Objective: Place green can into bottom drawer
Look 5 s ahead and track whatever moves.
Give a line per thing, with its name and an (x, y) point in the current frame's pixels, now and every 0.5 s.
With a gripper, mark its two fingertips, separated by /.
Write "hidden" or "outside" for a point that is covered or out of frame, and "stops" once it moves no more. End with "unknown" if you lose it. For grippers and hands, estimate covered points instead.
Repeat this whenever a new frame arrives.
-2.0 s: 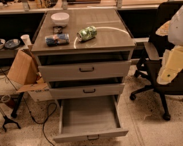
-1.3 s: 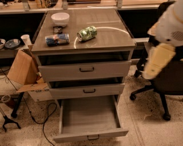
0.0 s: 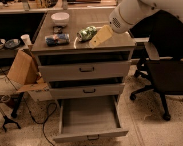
green can: (87, 34) (87, 34) (87, 34) (87, 34) (87, 34) (87, 34) (87, 34) (87, 34) (85, 34) (85, 34) (92, 34)
robot gripper with yellow fingers: (91, 46)/(92, 43) (88, 46)/(90, 42) (83, 44)/(86, 40) (81, 42)/(83, 37) (80, 39)/(81, 35) (79, 37)/(81, 34) (77, 36)/(80, 34) (76, 35)/(80, 34) (76, 35)/(79, 35) (77, 35)/(80, 35) (84, 35)/(86, 36)

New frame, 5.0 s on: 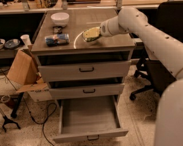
green can: (92, 34) (103, 36) (112, 49) (112, 69) (110, 92) (107, 98) (106, 101) (103, 105) (98, 110) (94, 116) (92, 119)
robot gripper with yellow fingers: (84, 35)/(86, 36) (94, 37)/(96, 38) (102, 50)/(104, 50) (103, 70)/(105, 70) (102, 92)/(104, 92) (100, 99)/(101, 99) (99, 101)/(100, 102) (96, 104)/(98, 106) (92, 109)/(93, 111) (88, 114)/(89, 116) (86, 116)/(87, 119)

